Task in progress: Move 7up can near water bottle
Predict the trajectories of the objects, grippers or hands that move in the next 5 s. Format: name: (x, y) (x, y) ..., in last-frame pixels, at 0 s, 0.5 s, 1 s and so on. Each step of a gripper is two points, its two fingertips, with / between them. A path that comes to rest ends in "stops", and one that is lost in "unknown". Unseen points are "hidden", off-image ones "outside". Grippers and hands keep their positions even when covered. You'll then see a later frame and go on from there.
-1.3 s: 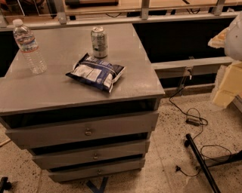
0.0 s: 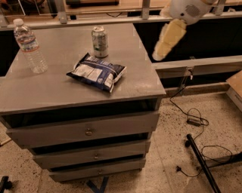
silver-green 7up can: (99, 42) (99, 42) (99, 42) (99, 42) (99, 42) (99, 42) (99, 42) (100, 41) (99, 40) (96, 37) (89, 34)
robot gripper: (157, 58)/(161, 14) (140, 45)/(148, 8) (128, 40)/(140, 7) (116, 38)/(129, 7) (100, 38)/(114, 11) (91, 38)/(105, 16) (90, 36)/(101, 20) (91, 34)/(97, 23) (90, 33)/(96, 24) (87, 30)/(93, 20) (78, 26)/(84, 15)

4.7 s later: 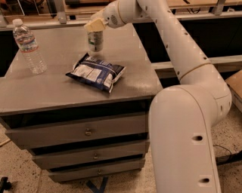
silver-green 7up can: (95, 36) (85, 33) (75, 29) (68, 30) (64, 36) (61, 41) (61, 42) (61, 44) (60, 45) stops
robot gripper: (85, 28)/(92, 18) (75, 24)/(80, 14) (64, 20)/(69, 9) (56, 21)/(60, 9) (51, 27)/(56, 16) (48, 31)/(53, 21) (48, 34)/(53, 23) (48, 36)/(52, 25) (47, 37)/(51, 26) (47, 43)/(55, 21) (51, 40)/(64, 8)

